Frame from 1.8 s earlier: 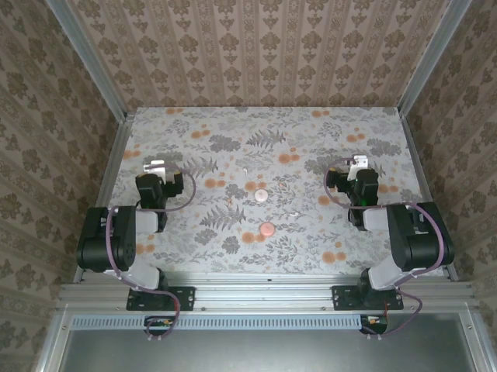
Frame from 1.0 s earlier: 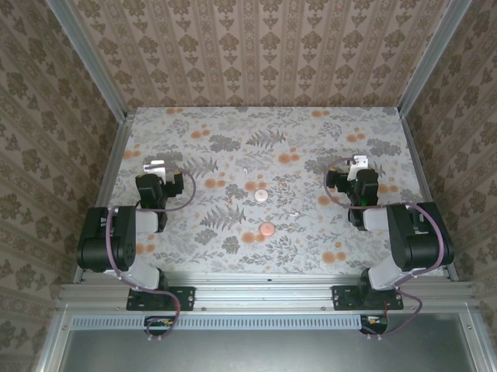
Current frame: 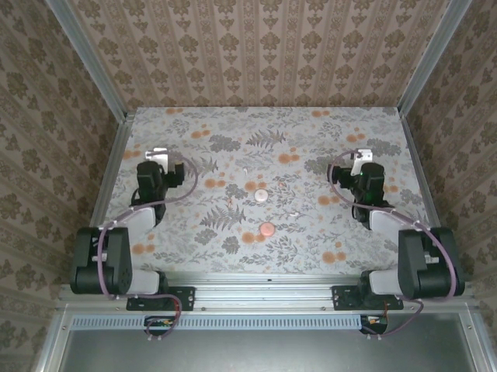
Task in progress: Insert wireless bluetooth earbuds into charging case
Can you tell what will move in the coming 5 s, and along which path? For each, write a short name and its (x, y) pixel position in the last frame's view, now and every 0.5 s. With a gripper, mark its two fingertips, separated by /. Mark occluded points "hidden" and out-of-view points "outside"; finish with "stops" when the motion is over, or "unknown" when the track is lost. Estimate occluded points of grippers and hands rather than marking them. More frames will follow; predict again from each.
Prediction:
robot's left gripper: (151, 163)/(176, 163) (167, 165)/(189, 163) (183, 191)/(202, 186) (182, 200)/(200, 192) (180, 199)/(197, 192) (176, 200)/(195, 194) (178, 198)/(197, 192) (180, 200)/(198, 194) (189, 195)/(205, 190) (200, 181)/(214, 178) (219, 181)/(229, 182)
robot's right gripper: (332, 165)/(360, 163) (316, 169)/(343, 169) (288, 211)/(311, 209) (267, 203)/(287, 204) (260, 193)/(278, 196) (254, 191)/(272, 194) (254, 195)/(271, 198) (254, 195)/(267, 197) (256, 197)/(269, 197) (255, 199)/(265, 192) (241, 209)/(245, 195)

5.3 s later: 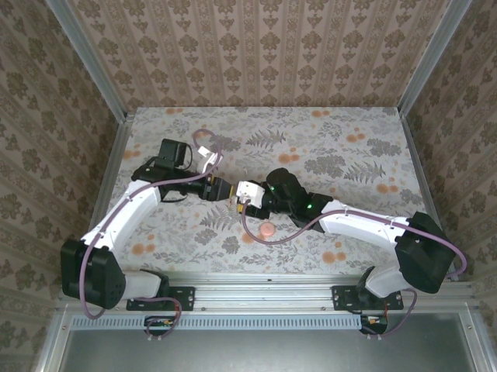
white round charging case: hidden hidden hidden (240, 191) (238, 194) (240, 198) stops
robot's left gripper: (228, 188)/(235, 191) (233, 191)/(239, 194) (235, 194)/(241, 197) (237, 193)/(239, 195) (234, 194)/(235, 197) (239, 198)/(239, 202) (238, 198)/(239, 203) (240, 199)/(241, 213) (240, 201)/(241, 213) (241, 203)/(241, 208) (241, 203)/(241, 208)
robot's right gripper: (238, 206)/(241, 192) (236, 205)/(238, 190) (234, 203)/(237, 188) (234, 207)/(239, 186) (255, 204)/(259, 183) (247, 207)/(246, 191) (242, 205)/(241, 198) (244, 207)/(243, 203) (245, 207)/(244, 203) (244, 207)/(244, 203) (242, 206)/(241, 195)

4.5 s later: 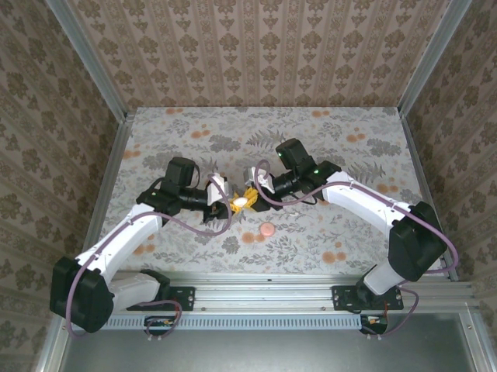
white round charging case: (240, 202) (241, 201) (242, 199) (233, 192) (222, 183) (209, 171) (207, 171) (206, 170) (206, 170) (206, 170) (209, 172)
robot's left gripper: (241, 203)/(241, 209) (241, 203)/(241, 208) (241, 202)/(241, 207) (238, 200)/(239, 204) (222, 186)/(224, 189) (209, 175)/(212, 178) stops
robot's right gripper: (244, 207)/(244, 203) (242, 206)/(241, 195) (247, 194)/(247, 183) (249, 186)/(250, 175) (250, 166)/(257, 157) (251, 155)/(260, 152) (244, 161)/(255, 160) (240, 165)/(250, 164) (241, 168)/(249, 167) stops

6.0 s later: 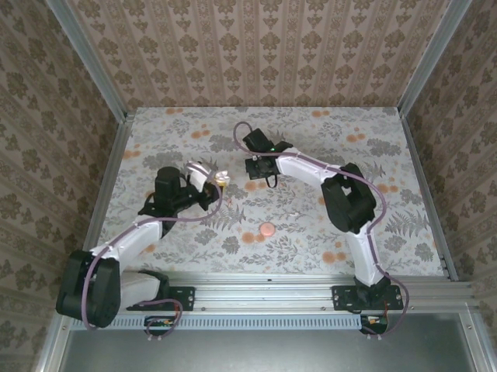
white round charging case: (222, 177) (235, 178) (241, 175) (243, 173) stops
robot's left gripper: (221, 180)/(224, 183) (235, 181)/(238, 183) (242, 178)/(244, 181) (246, 178)/(249, 180) (246, 176)/(249, 179) (246, 175)/(249, 178) (246, 174)/(249, 177) (246, 174)/(248, 176) (245, 175)/(248, 177) stops
robot's right gripper: (253, 172)/(257, 171) (264, 163)/(268, 163) (260, 161)/(263, 161) (248, 160)/(251, 160) (246, 164)/(248, 163) (243, 166)/(245, 165) (243, 167)/(246, 166) (243, 167)/(246, 165) (245, 170)/(248, 168) (244, 171)/(247, 169) (244, 174)/(246, 173)

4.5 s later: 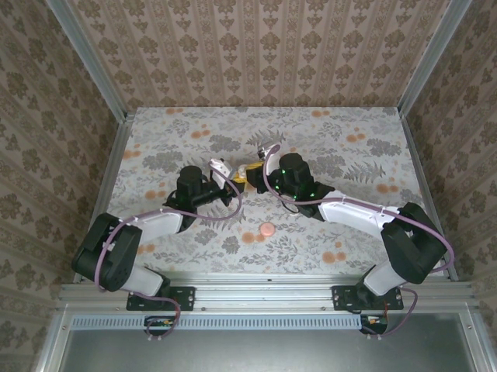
white round charging case: (243, 171) (245, 173) (246, 173) (247, 173) (249, 174) (253, 180) (252, 180) (248, 174) (247, 172) (242, 178) (237, 183)
white earbud: hidden hidden hidden hidden (251, 177) (255, 182) (254, 182) (251, 176) (249, 174) (244, 180) (239, 184)
robot's left gripper: (245, 175)/(248, 178) (244, 177)/(247, 180) (245, 176)/(247, 180) (245, 176)/(248, 179) (248, 178)/(251, 181) (252, 184)/(254, 188) (250, 183)/(252, 187) (247, 177)/(250, 180) (248, 174)/(250, 177) (243, 180)/(245, 183) (235, 185)/(238, 188)
robot's right gripper: (244, 171)/(247, 169) (244, 173)/(247, 172) (242, 177)/(247, 175) (240, 176)/(249, 173) (254, 177)/(263, 169) (260, 191)/(265, 178) (261, 194)/(266, 181) (271, 189)/(278, 179) (292, 174)/(302, 174) (303, 191)/(314, 194) (304, 198)/(314, 208)

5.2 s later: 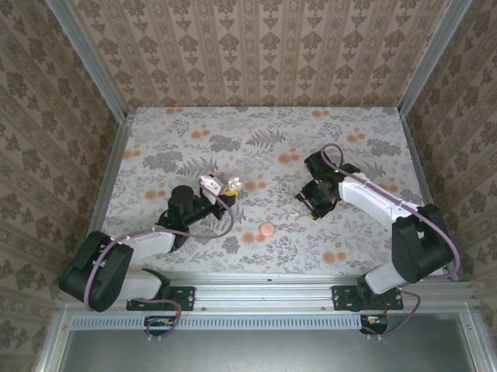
white round charging case: (235, 184) (231, 181) (229, 179) (229, 179) (228, 180) (228, 181) (235, 185) (242, 184) (246, 181) (249, 177) (249, 175)
white earbud: (237, 186) (234, 182) (232, 181) (231, 181) (230, 182) (230, 183) (237, 187) (244, 186) (248, 183) (251, 179) (252, 177)
white earbud: (294, 214) (294, 214) (294, 214) (294, 214) (294, 214) (295, 212) hidden hidden hidden hidden (256, 168)
robot's left gripper: (234, 187)/(237, 189) (230, 182)/(233, 185) (229, 182)/(232, 184) (228, 182)/(231, 185) (227, 182)/(230, 185) (227, 184)/(230, 187) (234, 187)/(237, 190) (242, 187)/(244, 189) (247, 182)/(249, 185) (250, 179)/(252, 182) (250, 179)/(252, 182)
robot's right gripper: (299, 204)/(307, 214) (292, 208)/(298, 217) (292, 210)/(296, 219) (293, 212)/(297, 218) (294, 213)/(297, 218) (297, 212)/(299, 215) (298, 194)/(301, 197) (282, 176)/(286, 178) (270, 169)/(274, 168) (262, 163)/(266, 161) (255, 165)/(259, 162)

